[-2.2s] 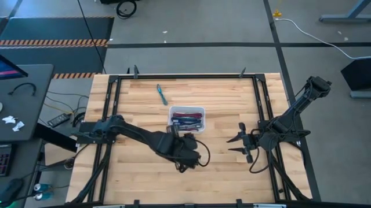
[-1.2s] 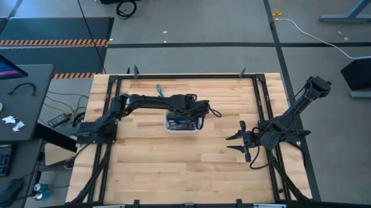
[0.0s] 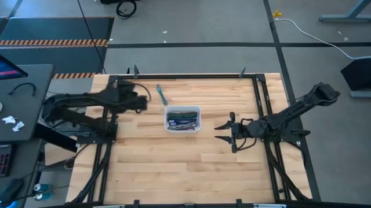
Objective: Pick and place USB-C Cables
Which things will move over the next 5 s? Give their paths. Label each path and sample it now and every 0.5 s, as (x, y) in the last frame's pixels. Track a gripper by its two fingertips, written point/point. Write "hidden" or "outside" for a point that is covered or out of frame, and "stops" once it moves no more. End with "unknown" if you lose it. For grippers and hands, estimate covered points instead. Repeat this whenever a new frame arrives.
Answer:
teal coiled cable: (162, 95) (162, 95) (162, 95) (162, 95) (158, 98) (173, 110) (185, 120) stops
robot's left gripper: (127, 88)/(133, 90) (134, 86)/(141, 87) (150, 86)/(157, 86) (159, 89)/(165, 90) (162, 93)/(163, 94) (171, 97)/(171, 98) (189, 122)/(189, 123) (189, 122)/(189, 126) (172, 117)/(173, 123) (148, 115)/(148, 115) (142, 116)/(142, 117)
robot's right gripper: (215, 136)/(215, 129) (207, 126)/(208, 118) (206, 119)/(207, 111) (206, 122)/(207, 115) (207, 124)/(207, 116) (211, 124)/(211, 116) (212, 121)/(213, 113) (214, 123)/(215, 115) (229, 119)/(229, 113) (244, 114)/(244, 114) (235, 123)/(235, 123)

